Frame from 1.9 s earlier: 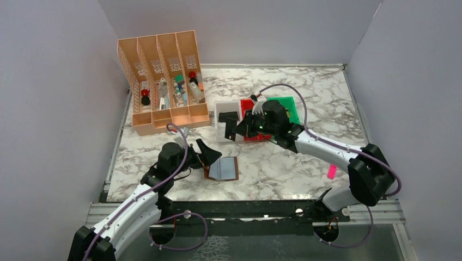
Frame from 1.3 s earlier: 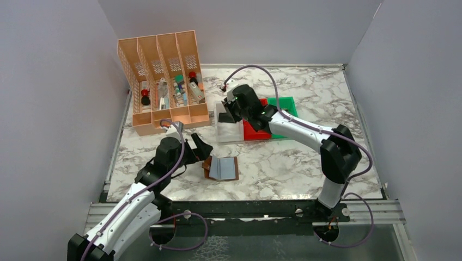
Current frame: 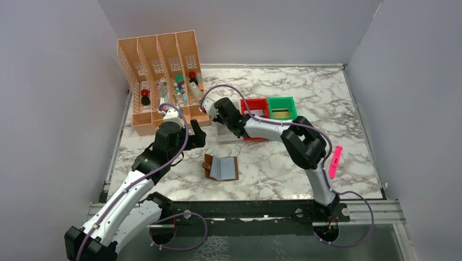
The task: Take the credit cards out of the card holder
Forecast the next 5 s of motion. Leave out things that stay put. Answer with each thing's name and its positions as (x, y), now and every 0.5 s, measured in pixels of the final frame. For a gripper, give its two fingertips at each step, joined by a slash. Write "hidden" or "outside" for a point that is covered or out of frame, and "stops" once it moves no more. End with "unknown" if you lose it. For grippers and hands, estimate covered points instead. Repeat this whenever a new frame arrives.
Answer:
robot's left gripper: (184, 135)/(204, 133) (184, 136)/(204, 135) (188, 138)/(208, 137) (196, 149)/(213, 147) (203, 158)/(210, 156) (209, 163)/(209, 162) (211, 164)/(212, 164) (211, 164)/(214, 163) (200, 163)/(209, 159) (203, 160)/(211, 157) (207, 168)/(211, 167)
robot's right gripper: (228, 114)/(228, 113) (228, 120)/(229, 117) (230, 118)/(233, 115) (233, 166)/(236, 166) (231, 169)/(235, 169) (228, 171)/(231, 171) (221, 167)/(225, 167) (214, 170)/(218, 169) (219, 172)/(224, 170) (218, 169)/(224, 167) (223, 165)/(233, 163)

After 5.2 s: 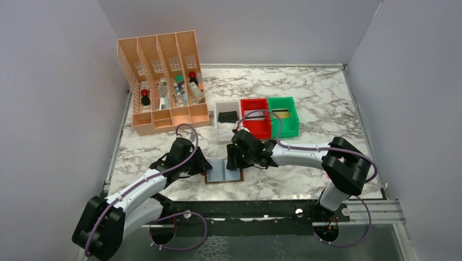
robot's left gripper: (207, 168)/(212, 167) (208, 168)/(212, 166) (208, 168)/(212, 166) (209, 167)/(213, 166) (209, 166)/(213, 165) (202, 166)/(207, 164) (197, 166)/(202, 163) (197, 166)/(202, 163) (197, 165)/(202, 163) (204, 162)/(208, 160) (214, 166)/(218, 165)
robot's right gripper: (228, 167)/(238, 165) (231, 167)/(240, 165) (227, 168)/(228, 168) (229, 163)/(235, 162) (216, 168)/(224, 165) (211, 174)/(221, 169) (210, 172)/(222, 167) (208, 173)/(223, 166) (215, 170)/(221, 167) (218, 173)/(222, 171) (221, 171)/(224, 171)

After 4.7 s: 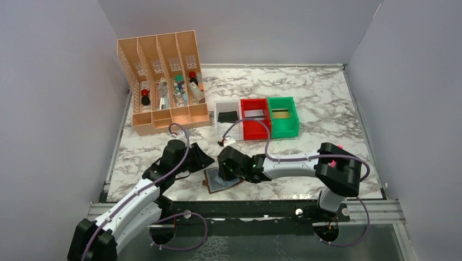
brown card holder: (224, 178) (226, 177) (230, 176) (234, 176) (239, 176) (243, 177) (247, 183) (251, 187) (253, 187) (251, 181) (249, 175)
robot's left gripper: (209, 161)/(214, 160) (215, 169)/(219, 168) (222, 172)/(224, 172) (230, 171)/(231, 171) (235, 169)/(237, 169) (244, 171)/(250, 170) (251, 181)/(257, 181) (255, 187)/(259, 187) (257, 192)/(257, 192) (263, 182)/(263, 182) (255, 173)/(257, 173)
robot's right gripper: (220, 173)/(223, 172) (223, 171)/(226, 170) (224, 172)/(227, 172) (227, 165)/(234, 165) (236, 162)/(246, 162) (246, 158)/(256, 159) (252, 159)/(263, 160) (256, 162)/(267, 163) (258, 163)/(268, 165) (261, 161)/(270, 163) (254, 162)/(261, 163)

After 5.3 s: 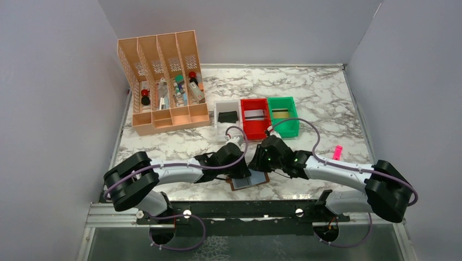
robot's left gripper: (249, 173)/(250, 173) (238, 173)/(242, 173) (237, 173)/(240, 173) (234, 170)/(237, 170) (231, 169)/(234, 168) (228, 171)/(232, 171) (224, 169)/(228, 168) (220, 168)/(224, 167) stops
robot's right gripper: (249, 166)/(254, 166) (245, 173)/(249, 173) (244, 174)/(246, 174) (247, 175)/(247, 175) (246, 171)/(246, 171) (246, 174)/(246, 174) (245, 166)/(252, 167) (242, 170)/(249, 168) (239, 174)/(246, 171) (240, 169)/(242, 168) (239, 171)/(240, 171)

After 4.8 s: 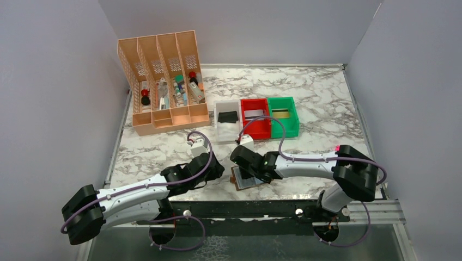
brown card holder: (250, 175) (242, 177) (243, 177) (243, 176) (242, 175) (249, 173) (249, 172) (247, 171) (241, 165) stops
black credit card: hidden hidden hidden hidden hidden hidden (255, 174) (252, 173) (246, 168) stops
robot's left gripper: (218, 169)/(223, 168) (221, 167)/(229, 165) (225, 170)/(233, 169) (233, 174)/(237, 173) (241, 171)/(245, 171) (250, 170)/(256, 170) (252, 174)/(258, 174) (243, 169)/(250, 170) (237, 166)/(246, 166) stops
robot's right gripper: (242, 171)/(242, 171) (235, 170)/(235, 170) (234, 168)/(234, 168) (234, 168)/(236, 168) (242, 160)/(249, 160) (251, 157)/(259, 158) (258, 159)/(265, 160) (256, 171)/(260, 172) (250, 166)/(253, 167) (250, 165)/(253, 166) (251, 163)/(254, 163)

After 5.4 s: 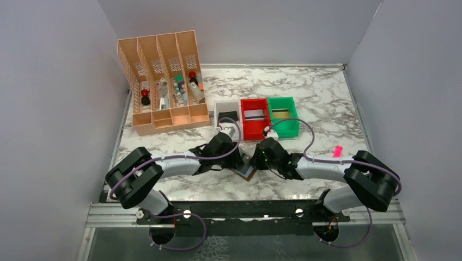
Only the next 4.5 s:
black credit card: (245, 165) (245, 164) (245, 164) (242, 164) (240, 164) (240, 165) (240, 166) (240, 164) (234, 156) (229, 147)
robot's left gripper: (238, 163)/(244, 163) (237, 166)/(239, 166) (238, 165)/(238, 165) (237, 165)/(237, 165) (234, 166)/(234, 166) (235, 164)/(235, 164) (236, 169)/(237, 169) (238, 168)/(238, 168) (232, 160)/(232, 160) (225, 150)/(225, 150)
robot's right gripper: (251, 161)/(254, 161) (251, 161)/(253, 161) (251, 160)/(253, 160) (253, 164)/(255, 164) (249, 166)/(251, 166) (246, 161)/(249, 161) (246, 161)/(249, 161) (246, 162)/(249, 161) (248, 160)/(251, 160) (245, 152)/(254, 149)

